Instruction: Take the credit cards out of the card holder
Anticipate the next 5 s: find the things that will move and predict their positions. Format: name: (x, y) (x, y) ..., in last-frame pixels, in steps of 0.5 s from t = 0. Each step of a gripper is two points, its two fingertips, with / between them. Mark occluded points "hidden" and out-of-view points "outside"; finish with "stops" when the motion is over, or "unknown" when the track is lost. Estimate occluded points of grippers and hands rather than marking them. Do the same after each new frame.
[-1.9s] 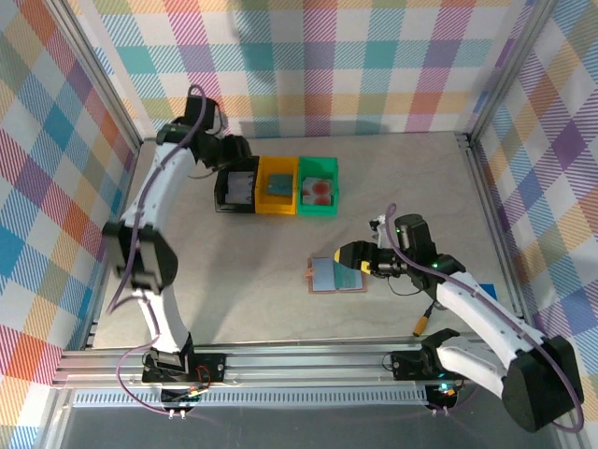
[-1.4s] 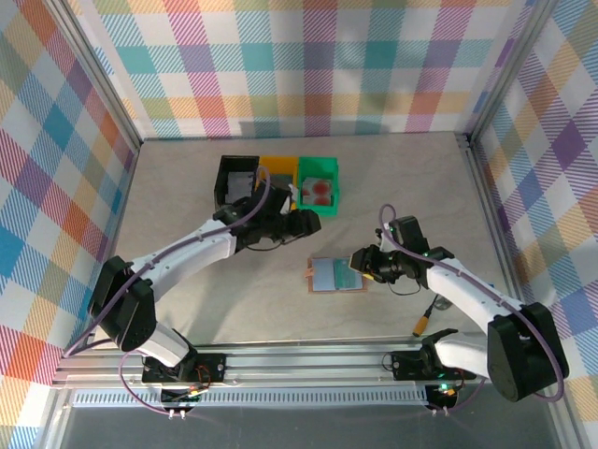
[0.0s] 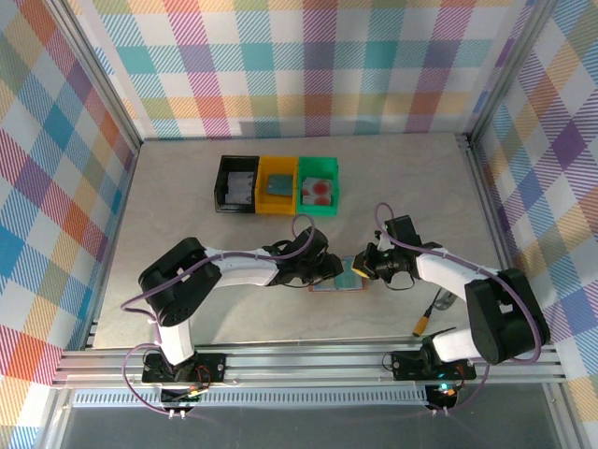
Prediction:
teal credit card: (345, 273) (345, 273) (344, 270) (334, 265) (324, 260) (312, 254) (300, 243) (291, 232) (276, 206) (269, 183) (276, 179)
robot's left gripper: (331, 274)/(340, 270) (331, 275)/(340, 272) (336, 273)/(343, 271) (338, 270)/(338, 270) (325, 270)/(325, 270) (308, 255)/(309, 255) (299, 247)/(299, 247) (296, 240)/(296, 240) (273, 217)/(273, 217) (266, 183)/(266, 182) (273, 176)/(273, 176)
robot's right gripper: (353, 267)/(354, 268) (353, 271)/(353, 271) (351, 270)/(351, 270) (351, 270)/(351, 270) (351, 270)/(351, 270) (349, 257)/(356, 263) (332, 256)/(339, 261) (325, 252)/(331, 258) (336, 250)/(351, 261) (341, 255)/(360, 267) (344, 258)/(364, 269)

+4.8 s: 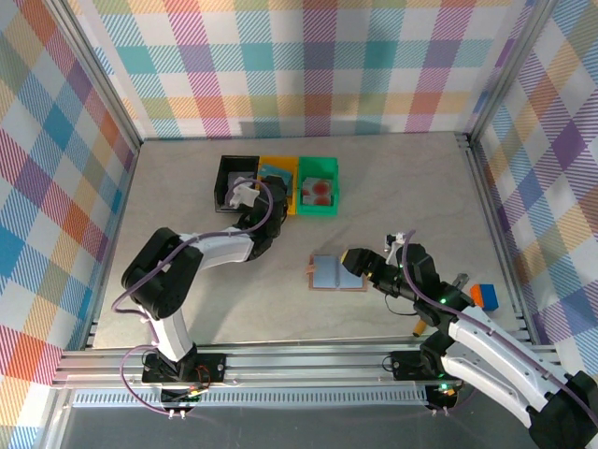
teal credit card: (275, 176) (277, 183) (278, 189) (278, 192) (278, 192) hidden hidden hidden (278, 192) stops
robot's left gripper: (273, 177)/(273, 177) (273, 180)/(273, 180) (275, 186)/(275, 186) (277, 191)/(277, 191) (277, 196)/(277, 189) (275, 197)/(276, 187) (274, 185)/(280, 167) (239, 172)/(272, 154) (185, 220)/(224, 211) (179, 238)/(216, 230) (172, 244)/(206, 232)
robot's right gripper: (343, 257)/(363, 269) (344, 258)/(364, 270) (345, 258)/(364, 270) (345, 258)/(364, 270) (345, 258)/(365, 270) (344, 259)/(364, 271) (346, 258)/(367, 268) (371, 232)/(399, 242) (404, 218)/(439, 229) (410, 213)/(446, 222) (403, 209)/(437, 213)

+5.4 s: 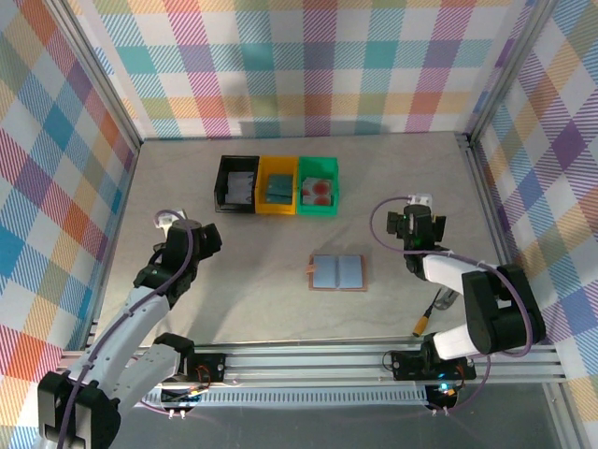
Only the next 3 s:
robot's left gripper: (173, 242)/(206, 230) (172, 239)/(206, 227) (163, 237)/(196, 225) (179, 234)/(210, 226) (185, 225)/(216, 220) stops

